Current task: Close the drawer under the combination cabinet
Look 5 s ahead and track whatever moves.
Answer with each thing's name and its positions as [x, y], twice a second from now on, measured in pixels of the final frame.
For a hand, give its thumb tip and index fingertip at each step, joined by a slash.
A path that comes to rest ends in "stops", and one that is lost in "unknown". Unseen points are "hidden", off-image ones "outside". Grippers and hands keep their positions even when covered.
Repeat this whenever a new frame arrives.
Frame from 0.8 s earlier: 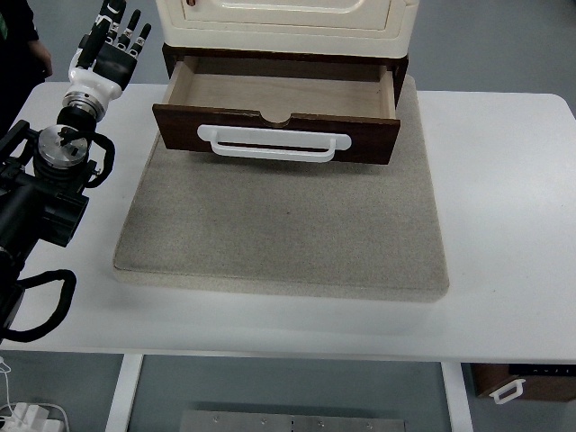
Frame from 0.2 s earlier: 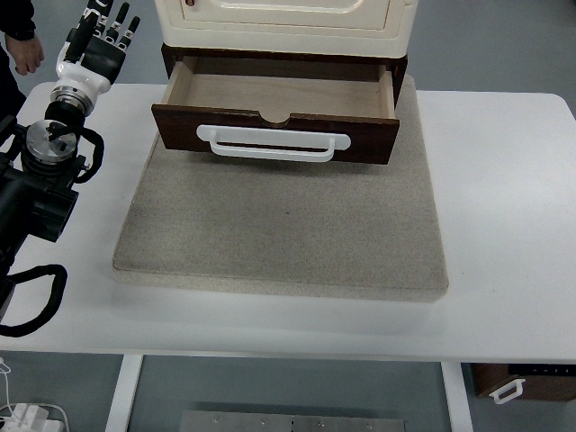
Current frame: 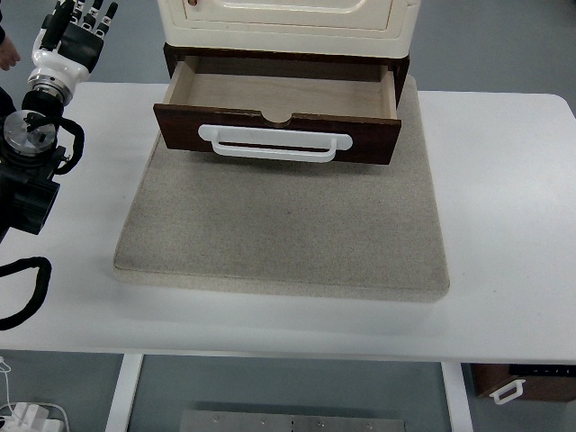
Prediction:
dark wooden drawer with white handle: [277, 110] [277, 110] [277, 110] [277, 110] [277, 110] [277, 110] [277, 110] [277, 110] [278, 107] [281, 101] [283, 95]
black and white robot hand: [69, 2]/[85, 0] outside outside outside outside [333, 209]/[410, 124] [295, 276]/[371, 203] [265, 266]/[329, 207] [251, 237]/[305, 180] [249, 205]/[294, 147] [246, 180]/[284, 122]

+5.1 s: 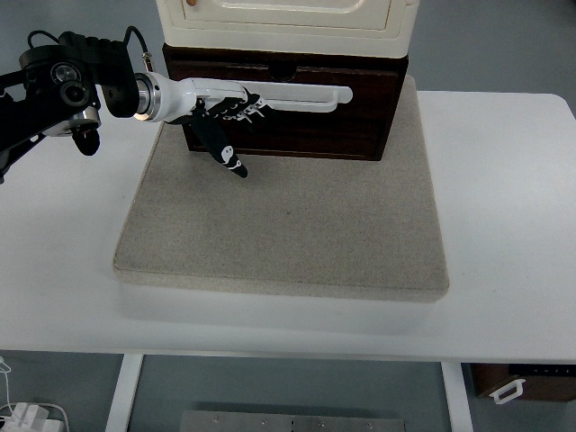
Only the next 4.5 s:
black and white robot hand: [245, 175]/[282, 117] [242, 166]/[275, 107] [242, 165]/[274, 106] [247, 163]/[280, 100] [274, 128]/[315, 57] [283, 2]/[331, 0] outside outside outside [53, 0]/[69, 0]

